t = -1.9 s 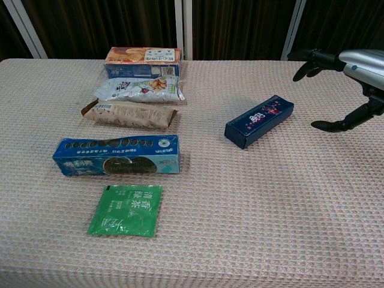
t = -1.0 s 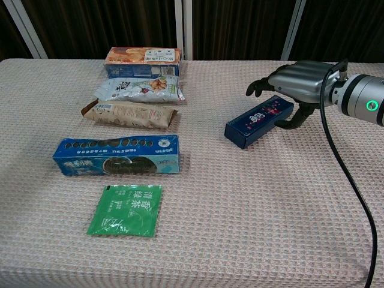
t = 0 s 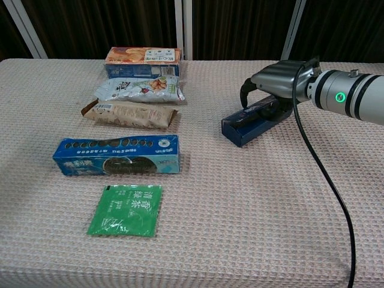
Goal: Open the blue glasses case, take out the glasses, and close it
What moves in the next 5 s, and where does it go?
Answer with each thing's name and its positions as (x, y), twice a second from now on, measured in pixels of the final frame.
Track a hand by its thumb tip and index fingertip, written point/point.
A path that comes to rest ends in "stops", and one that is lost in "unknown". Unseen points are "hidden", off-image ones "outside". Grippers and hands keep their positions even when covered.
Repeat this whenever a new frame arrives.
blue glasses case: (257, 119) (249, 114) (246, 115) (250, 117) (250, 130) (247, 142) (247, 142) (249, 142) (250, 142) (243, 147) (265, 118)
wire-frame glasses: hidden (256, 120) (256, 120) (259, 122) (249, 134) (236, 144) (236, 144) (237, 144) (238, 145) (227, 134) (256, 104)
silver five-fingered robot hand: (260, 112)/(245, 107) (253, 89)/(233, 65) (281, 91)/(258, 85) (300, 100)/(278, 108) (279, 116)/(258, 125) (248, 126)/(225, 122) (233, 131)/(209, 120) (233, 136)/(208, 126) (232, 140)/(206, 130) (224, 124)/(218, 119) (255, 96)/(253, 91)

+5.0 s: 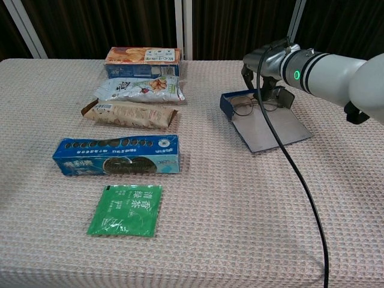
blue glasses case: (265, 118) (255, 107) (253, 105) (253, 105) (253, 105) (252, 104) (248, 99) (249, 104) (249, 110) stops
wire-frame glasses: (256, 104) (248, 96) (246, 95) (246, 95) (246, 95) (246, 95) (249, 94) (257, 116) (260, 128) (258, 128) (257, 128)
silver five-fingered robot hand: (255, 96)/(253, 91) (255, 89)/(249, 77) (252, 85)/(247, 76) (246, 86)/(243, 81) (243, 86)/(241, 83) (243, 84)/(241, 80) (243, 75)/(240, 68) (245, 82)/(242, 74) (244, 92)/(234, 69) (249, 112)/(238, 92) (256, 129)/(252, 123)

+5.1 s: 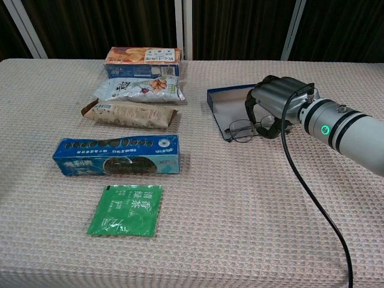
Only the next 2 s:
wire-frame glasses: (257, 128) (257, 129) (244, 126) (217, 164) (211, 176)
silver five-fingered robot hand: (257, 128)/(254, 124) (258, 127)/(256, 124) (245, 122)/(243, 119) (218, 161)/(214, 159) (242, 143)/(224, 108)

